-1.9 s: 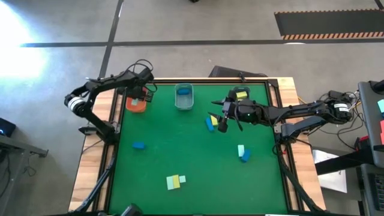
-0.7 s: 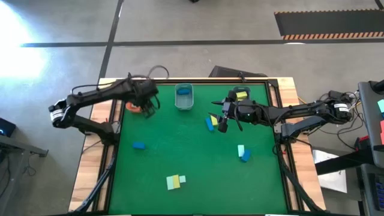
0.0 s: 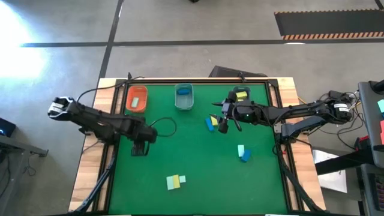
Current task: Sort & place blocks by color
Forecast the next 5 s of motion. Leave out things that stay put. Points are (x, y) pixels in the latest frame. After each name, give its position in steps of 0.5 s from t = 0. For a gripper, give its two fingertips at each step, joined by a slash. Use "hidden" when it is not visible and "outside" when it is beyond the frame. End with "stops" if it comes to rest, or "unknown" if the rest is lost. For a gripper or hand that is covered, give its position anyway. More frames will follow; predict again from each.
blue block: hidden hidden hidden hidden hidden (176, 130) (187, 127) (187, 125) (186, 123) stops
robot's left gripper: (143, 137)/(143, 144) (139, 141)/(138, 147) (139, 143)/(138, 151) (139, 143)/(138, 150) (142, 141)/(142, 146) (177, 127)/(178, 132) (188, 124)/(189, 129) (189, 121)/(190, 126) (188, 120)/(189, 125) stops
robot's right gripper: (209, 114)/(212, 105) (209, 114)/(212, 105) (209, 114)/(212, 105) (210, 114)/(212, 105) (209, 116)/(211, 107) (196, 124)/(196, 115) (191, 128)/(190, 118) (192, 127)/(191, 117) (191, 128)/(190, 117) (185, 127)/(183, 118) (184, 126)/(184, 121)

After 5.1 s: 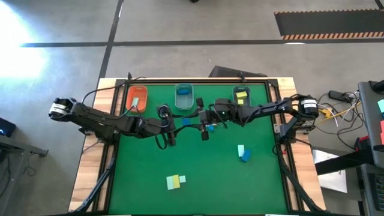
blue block: (186, 121) (182, 101) (179, 95) hidden (183, 98) stops
mint green block: (170, 183) (170, 183) (170, 183) (170, 183) (170, 183) (170, 183) (170, 183) (170, 183) (170, 183) (159, 176) hidden
robot's left gripper: (183, 116)/(185, 125) (166, 101)/(170, 110) (158, 95)/(163, 104) (159, 96)/(164, 105) (160, 96)/(165, 105) (170, 115)/(172, 124) (173, 162)/(170, 171) (173, 180)/(172, 185) (170, 182)/(170, 182) (159, 174)/(159, 174) (159, 173)/(156, 179)
robot's right gripper: (184, 124)/(184, 119) (182, 104)/(182, 99) (181, 97)/(181, 93) (183, 100)/(183, 94) (184, 97)/(184, 91) (196, 107)/(195, 100) (204, 133)/(203, 125) (212, 150)/(209, 141) stops

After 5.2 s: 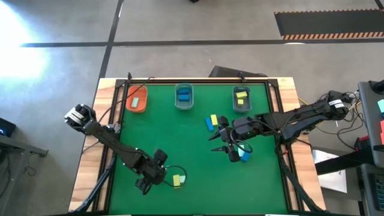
mint green block: hidden hidden hidden (164, 156) (162, 115) hidden (137, 97) (137, 100) hidden hidden hidden
robot's left gripper: (161, 170)/(155, 179) (164, 170)/(155, 176) (161, 173)/(157, 175) (165, 155)/(163, 158) (155, 106)/(158, 109) (142, 93)/(146, 94) (136, 96)/(140, 96) (135, 100)/(141, 101) (136, 96)/(141, 97) (149, 86)/(154, 89) (166, 89)/(169, 94)
robot's right gripper: (212, 150)/(210, 141) (212, 150)/(210, 141) (212, 150)/(210, 141) (213, 150)/(210, 141) (213, 150)/(210, 141) (214, 140)/(212, 131) (218, 139)/(217, 130) (218, 136)/(217, 129) (218, 135)/(217, 129) (214, 135)/(214, 130) (213, 126)/(214, 124)

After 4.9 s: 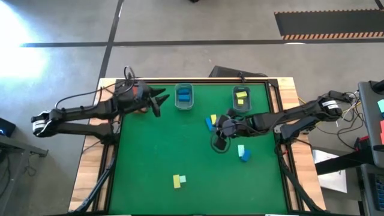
robot's right gripper: (212, 129)/(213, 126) (220, 117)/(221, 117) (217, 117)/(221, 116) (211, 117)/(219, 114) (212, 119)/(219, 116) (214, 118)/(218, 117) (215, 117)/(216, 116) (215, 117)/(216, 116) (213, 119)/(220, 116) (214, 118)/(217, 117) (214, 116)/(218, 114)

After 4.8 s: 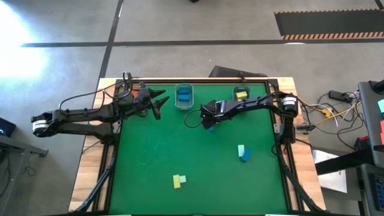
robot's right gripper: (213, 118)/(217, 116) (220, 107)/(224, 105) (240, 95)/(244, 93) (242, 98)/(248, 97) (237, 95)/(244, 93) (225, 101)/(230, 99) (218, 124)/(224, 122) (231, 153)/(237, 151) (246, 157)/(253, 157) (244, 153)/(252, 153) (244, 155)/(251, 155)

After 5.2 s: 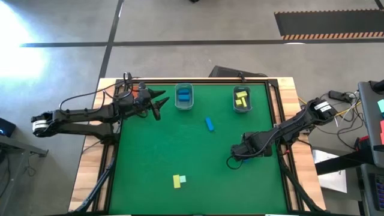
blue block: (247, 157) (249, 158) (250, 157) (251, 156) hidden (214, 109) (193, 100) (184, 100) stops
robot's right gripper: (245, 155)/(252, 154) (246, 155)/(253, 154) (248, 157)/(252, 156) (252, 156)/(253, 156) (241, 132)/(242, 132) (209, 107)/(210, 107) (194, 93)/(194, 92) (187, 94)/(188, 94) (186, 96)/(188, 95) stops

